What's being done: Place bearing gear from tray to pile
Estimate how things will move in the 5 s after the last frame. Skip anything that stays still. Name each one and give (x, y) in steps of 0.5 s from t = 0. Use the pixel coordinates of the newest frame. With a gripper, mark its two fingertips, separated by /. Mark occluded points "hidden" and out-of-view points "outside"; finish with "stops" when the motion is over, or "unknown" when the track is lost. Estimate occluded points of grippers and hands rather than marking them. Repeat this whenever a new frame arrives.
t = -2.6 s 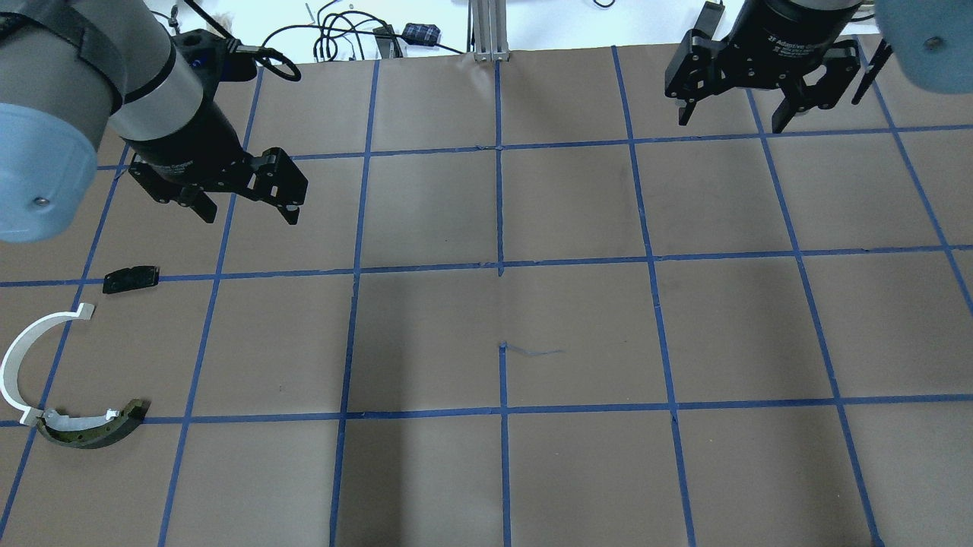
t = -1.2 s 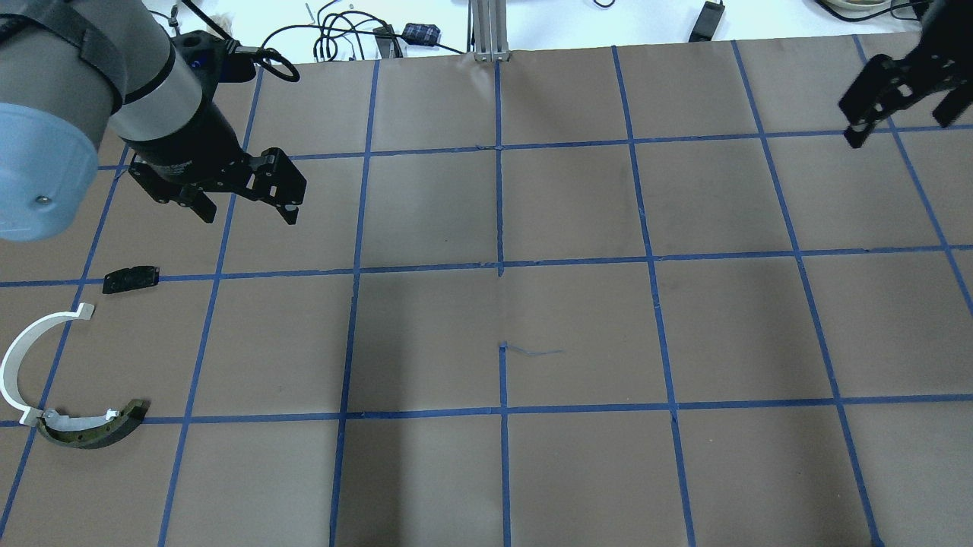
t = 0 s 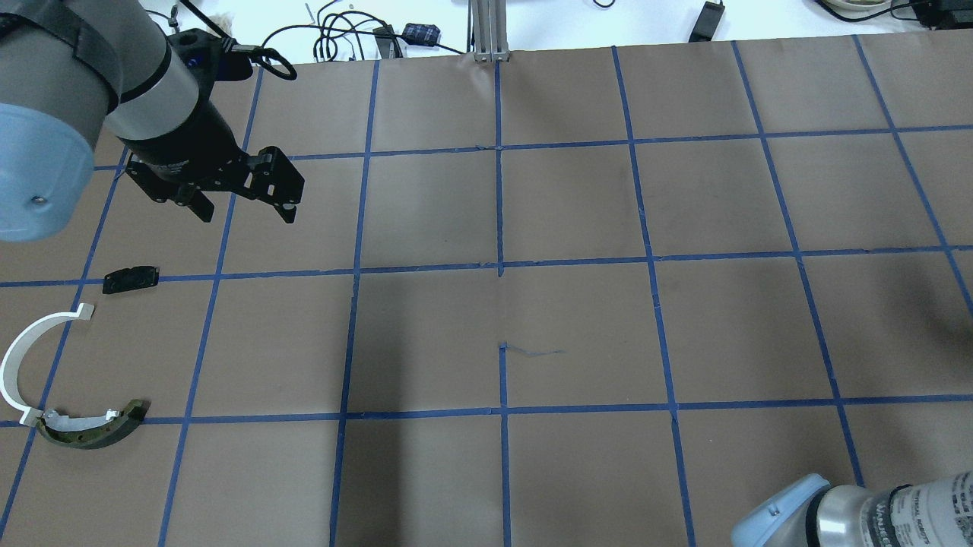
robot's right gripper: outside outside outside outside outside outside outside outside outside outside (807, 190)/(829, 185)

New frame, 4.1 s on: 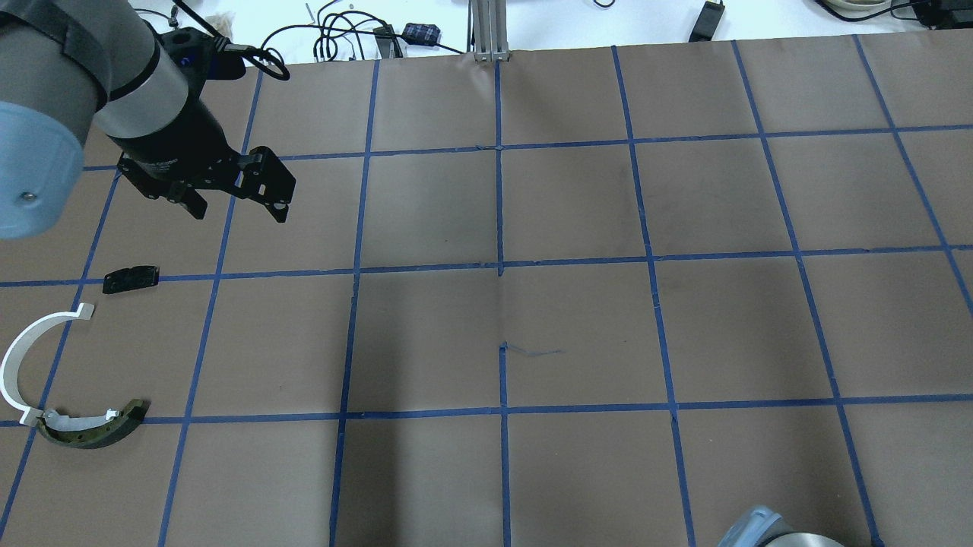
small black bearing gear: hidden hidden hidden hidden (499, 248) (492, 268) stops
robot's left gripper: (208, 214)/(283, 216) (204, 208)/(278, 214) (206, 209)/(279, 215) (211, 207)/(285, 210) (213, 210)/(287, 209) (225, 218)/(296, 217) (268, 213)/(334, 215) (375, 214)/(434, 221) (439, 246)/(492, 253) (463, 258)/(513, 268) (473, 265)/(514, 275)
robot's right gripper: outside outside (744, 189)/(765, 186) (546, 224)/(563, 224) (499, 253)/(514, 251) (495, 244)/(534, 241) (624, 213)/(685, 202) (873, 197)/(931, 173) outside outside outside

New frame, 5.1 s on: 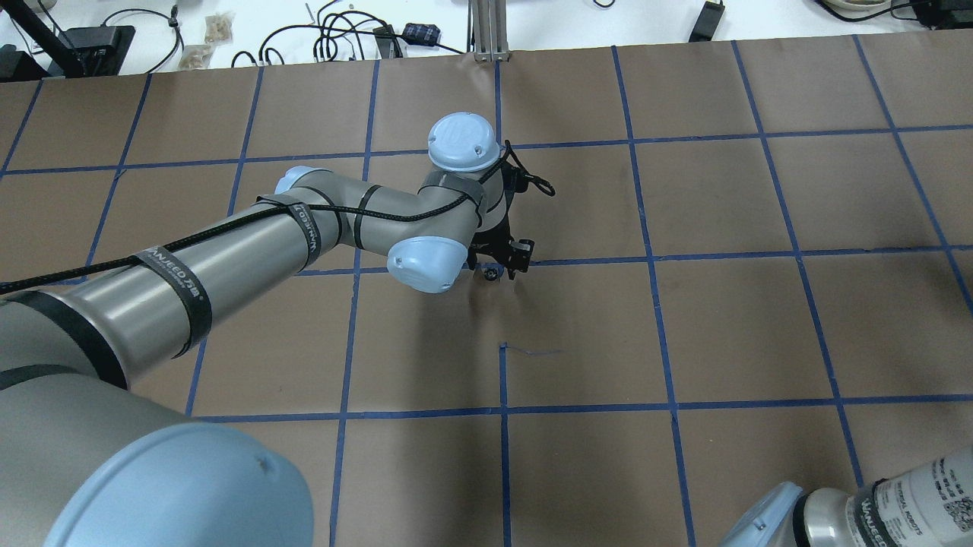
small black bearing gear: (491, 273) (491, 273) (491, 273) (496, 271) (373, 225) (249, 222) (150, 263) (70, 313) (90, 333) (104, 340) (108, 342)
small black bearing gear: hidden hidden hidden hidden hidden hidden hidden hidden (839, 207) (712, 212) (593, 221)
robot's left gripper: (475, 266)/(512, 275) (474, 272)/(509, 281) (484, 275)/(499, 278) (468, 261)/(481, 264) (367, 225)/(381, 225) (242, 218)/(255, 219) (133, 253)/(146, 255) (60, 315)/(73, 315) (84, 338)/(96, 337) (98, 343)/(110, 342) (73, 332)/(114, 328)
robot's right gripper: outside outside outside outside outside outside outside outside (880, 210)/(901, 206) (703, 216)/(723, 216) (556, 227)/(572, 229)

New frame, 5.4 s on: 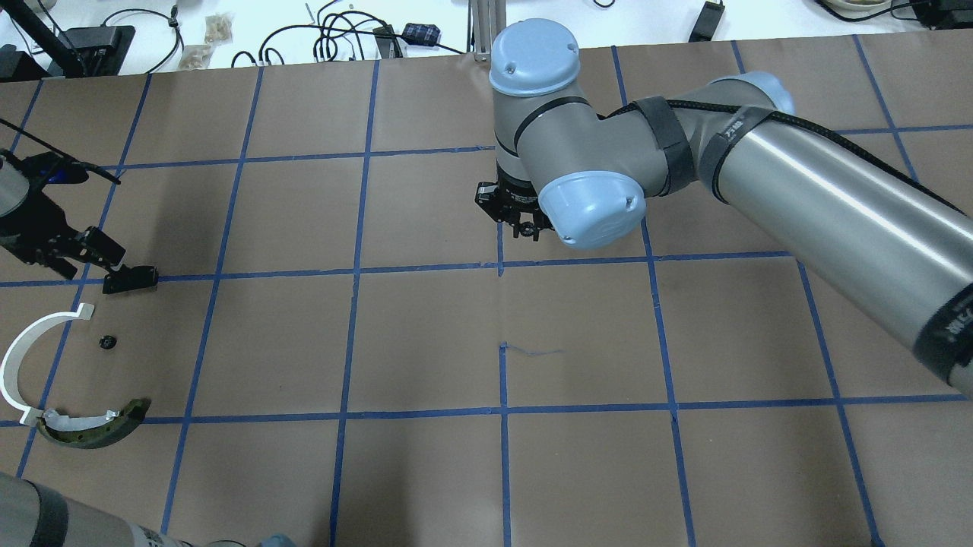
small black bearing gear: (526, 229) (512, 232) (508, 231) (505, 229) (505, 229) (505, 229) (505, 229) (505, 229) (505, 229) (502, 231) (492, 229)
robot's left gripper: (76, 280)/(126, 281) (156, 229)/(204, 234) (220, 217)/(269, 222) (267, 208)/(318, 213) (318, 205)/(370, 205) (379, 217)/(429, 198) (433, 229)/(475, 199) (461, 237)/(499, 205) (472, 248)/(507, 215) (482, 250)/(507, 226) (494, 242)/(500, 237)
robot's right gripper: (524, 235)/(539, 237) (508, 238)/(524, 241) (496, 237)/(532, 243) (503, 224)/(556, 231) (606, 187)/(668, 187) (653, 136)/(735, 135) (658, 117)/(745, 116) (658, 126)/(743, 126) (660, 121)/(746, 120) (656, 125)/(741, 122) (650, 124)/(735, 122)

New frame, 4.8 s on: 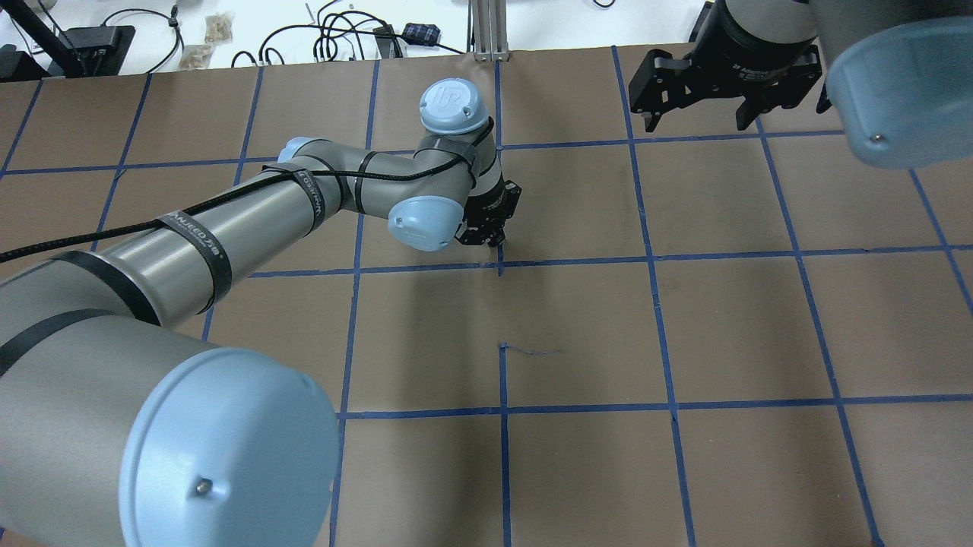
small black bearing gear: (499, 234) (482, 222) (402, 222) (284, 231) (198, 276) (117, 319) (118, 326) (119, 332) (119, 336) stops
robot's left gripper: (492, 244)/(500, 236) (490, 232)/(496, 228) (414, 212)/(421, 209) (282, 234)/(290, 232) (182, 278)/(191, 277) (116, 323)/(124, 322) (109, 330)/(117, 328) (117, 336)/(124, 335) (113, 341)/(121, 340) (107, 343)/(127, 340) (85, 333)/(131, 325)

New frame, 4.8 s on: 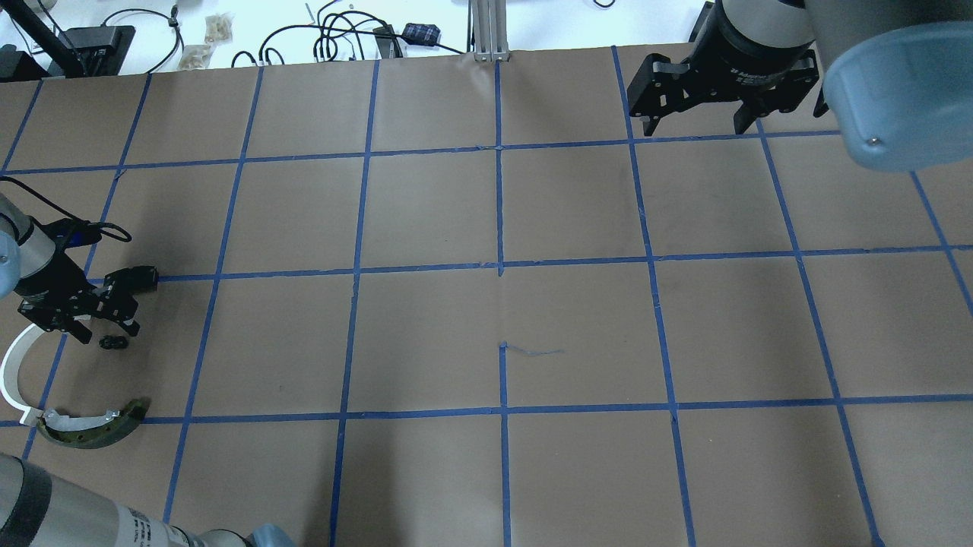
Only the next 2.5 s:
robot's left gripper: (96, 341)/(132, 335) (68, 292)/(124, 285) (100, 204)/(165, 200) (165, 184)/(239, 184) (193, 192)/(269, 194) (201, 205)/(276, 208)

